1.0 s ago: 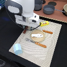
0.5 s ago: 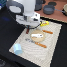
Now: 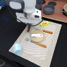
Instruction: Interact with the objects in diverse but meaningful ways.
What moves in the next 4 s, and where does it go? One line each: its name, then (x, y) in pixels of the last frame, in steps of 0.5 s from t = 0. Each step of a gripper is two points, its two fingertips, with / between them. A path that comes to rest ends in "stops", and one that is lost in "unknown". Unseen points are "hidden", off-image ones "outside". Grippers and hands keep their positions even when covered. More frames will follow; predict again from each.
dark red toy sausage: (29, 28) (29, 23) (30, 19) (33, 17) (34, 18) (34, 19) (34, 22) stops
gripper: (31, 25)/(28, 24) (32, 21)/(29, 19) (33, 18)/(32, 16) (35, 16)/(35, 14) (36, 17)/(36, 15) (35, 19)/(36, 17) (35, 20)/(35, 18) (36, 14)/(36, 12) (35, 8)/(36, 6)

